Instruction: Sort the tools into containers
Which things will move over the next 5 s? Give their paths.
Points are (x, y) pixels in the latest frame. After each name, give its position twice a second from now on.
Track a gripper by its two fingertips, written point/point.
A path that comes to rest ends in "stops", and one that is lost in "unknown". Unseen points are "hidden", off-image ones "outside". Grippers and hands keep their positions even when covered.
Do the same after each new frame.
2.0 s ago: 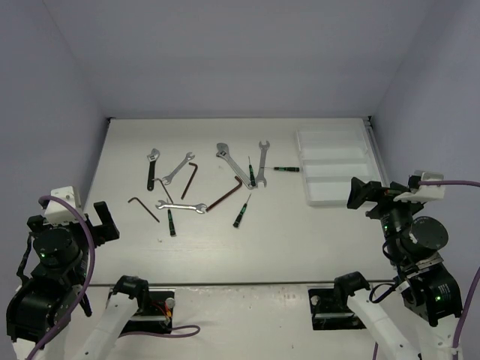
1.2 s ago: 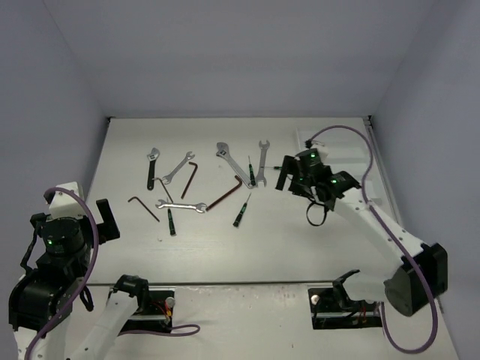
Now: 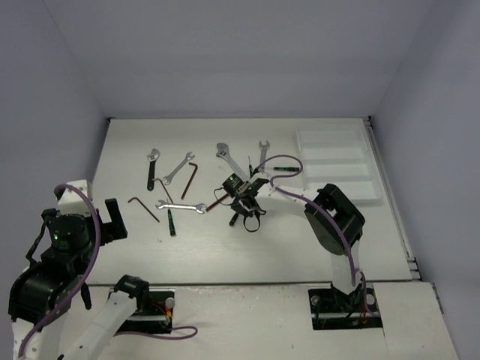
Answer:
green and black screwdriver: (240, 211) (294, 170) (324, 186) (343, 196) stops
green and black screwdriver: (251, 173) (251, 173) (251, 173) (251, 173) (251, 173) (251, 173) (254, 171) (270, 170) (340, 179) (340, 189) (331, 183)
robot's left gripper: (81, 220)/(118, 213) (89, 215)/(126, 209) (93, 214)/(129, 207) (93, 214)/(129, 207) (98, 213)/(133, 206) (97, 216)/(132, 209) (100, 216)/(135, 210) (103, 214)/(138, 208) stops
robot's right gripper: (239, 209)/(242, 211) (293, 170)/(296, 174) (350, 185)/(351, 189) (341, 179)/(348, 192) (277, 152)/(290, 154) (250, 165)/(258, 164) (250, 170)/(255, 169) (269, 155)/(273, 156) (344, 181)/(346, 185) (342, 189)/(344, 194) (336, 159)/(347, 170)

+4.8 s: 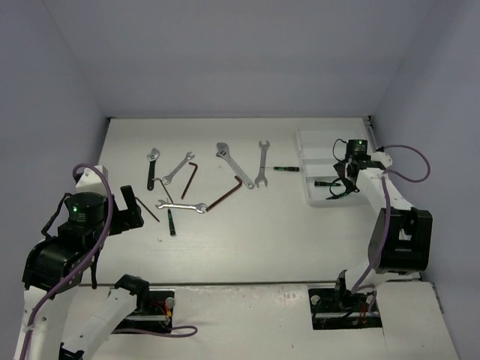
green and black screwdriver: (282, 169) (282, 169) (282, 169) (284, 175) (287, 178) (350, 161) (347, 180) (337, 185) (338, 189) (339, 190) hidden
green and black screwdriver: (170, 219) (170, 219) (170, 219) (170, 219) (170, 219) (170, 219) (170, 219) (170, 219) (170, 219) (171, 217) (185, 198)
robot's left gripper: (104, 214)/(139, 207) (106, 213)/(141, 207) (105, 215)/(139, 209) (106, 214)/(140, 209) (109, 212)/(143, 208) (113, 211)/(147, 206) (127, 219)/(158, 214) (143, 225)/(167, 218) (162, 225)/(179, 221) (168, 217)/(177, 215) (177, 209)/(179, 209)
robot's right gripper: (341, 172)/(348, 185) (287, 154)/(300, 152) (278, 166)/(287, 157) (276, 174)/(284, 166) (280, 174)/(282, 173) (353, 152)/(356, 154) (353, 176)/(355, 180) (351, 172)/(355, 179) (354, 165)/(359, 172) (338, 179)/(345, 184) (325, 180)/(334, 185)

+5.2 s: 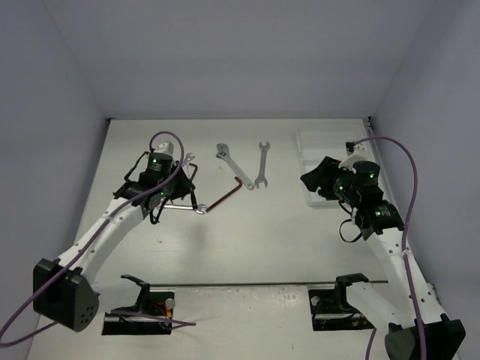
green and black screwdriver: (191, 189) (218, 174) (245, 160) (255, 159) (336, 174) (339, 189) (341, 192) (341, 193) hidden hidden hidden
large copper hex key: (227, 194) (227, 194) (227, 194) (227, 194) (227, 194) (227, 194) (227, 194) (227, 194) (226, 195) (230, 196) (249, 184)
robot's left gripper: (190, 187)/(192, 186) (239, 170)/(240, 170) (248, 165)/(249, 165) (231, 173)/(252, 168) (155, 196)/(184, 190) (154, 212)/(183, 210) (183, 194)/(204, 202) (218, 195)/(226, 201) (223, 198)/(225, 199) (226, 200)/(226, 200) (253, 181)/(253, 182)
robot's right gripper: (303, 175)/(316, 179) (248, 183)/(260, 179) (243, 181)/(250, 178) (252, 175)/(256, 174) (331, 177)/(334, 181) (334, 184)/(337, 192) (326, 163)/(336, 172) (319, 174)/(331, 180) (315, 177)/(327, 183) (305, 178)/(319, 184) (273, 162)/(287, 166)

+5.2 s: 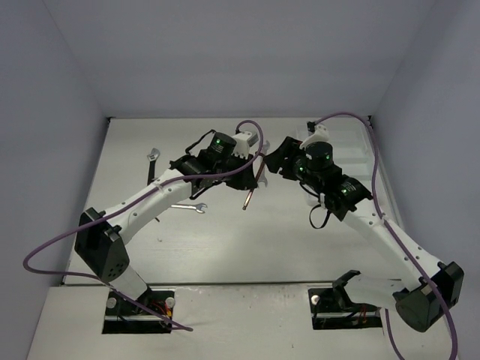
large copper hex key: (256, 180) (256, 179) (262, 178) (321, 166) (336, 165) (335, 164) (333, 166) (333, 169) (334, 170) (334, 170) hidden
robot's left gripper: (255, 185)/(255, 185) (256, 184)/(257, 184) (246, 181)/(261, 186) (185, 192)/(209, 194) (175, 198)/(199, 198) (176, 201)/(200, 200) (178, 202)/(202, 201) (180, 207)/(204, 202) (170, 206)/(188, 195) (184, 182)/(196, 182) (191, 186)/(192, 186)
robot's right gripper: (264, 158)/(279, 162) (255, 163)/(267, 166) (260, 162)/(264, 163) (332, 155)/(334, 159) (356, 153)/(357, 157) (347, 159)/(348, 162) (344, 155)/(346, 166) (354, 133)/(358, 146) (313, 146)/(323, 155) (306, 166)/(317, 174) (306, 167)/(316, 175)

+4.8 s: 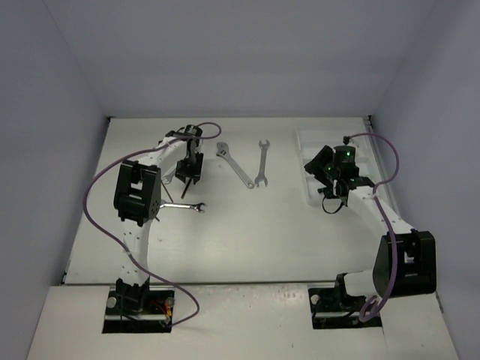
medium copper hex key: (191, 179) (193, 182) (235, 165) (242, 162) (243, 162) (242, 161) (243, 161) (275, 157) (334, 167) (332, 163) (331, 163)
robot's left gripper: (186, 183)/(194, 184) (194, 186)/(194, 186) (232, 170)/(233, 171) (242, 168)/(242, 168) (243, 167)/(244, 167) (242, 166)/(242, 166) (242, 166)/(242, 166) (238, 165)/(249, 167) (183, 187)/(203, 182) (165, 199)/(185, 192) (163, 201)/(183, 193)
robot's right gripper: (306, 167)/(317, 174) (300, 167)/(311, 174) (261, 150)/(271, 154) (248, 147)/(257, 149) (250, 145)/(260, 148) (252, 144)/(262, 146) (245, 147)/(256, 149) (249, 148)/(251, 149) (344, 160)/(345, 163) (343, 159)/(343, 162) (342, 152)/(343, 160)

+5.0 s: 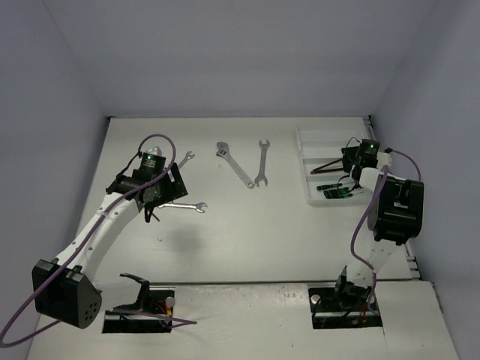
robot's left gripper: (163, 201)/(183, 194) (166, 200)/(185, 192) (164, 201)/(184, 193) (163, 205)/(183, 197) (164, 206)/(184, 198) (164, 206)/(184, 198) (165, 205)/(185, 198) (164, 208)/(184, 199) (155, 222)/(173, 210) (142, 218)/(152, 209) (143, 208)/(144, 207)
robot's right gripper: (343, 151)/(344, 159) (354, 139)/(355, 147) (348, 148)/(351, 155) (345, 153)/(348, 159) (344, 158)/(346, 163) (346, 158)/(347, 160) (348, 162)/(349, 165) (345, 164)/(347, 171) (335, 137)/(341, 144) (312, 160)/(319, 166) (311, 162)/(319, 168)

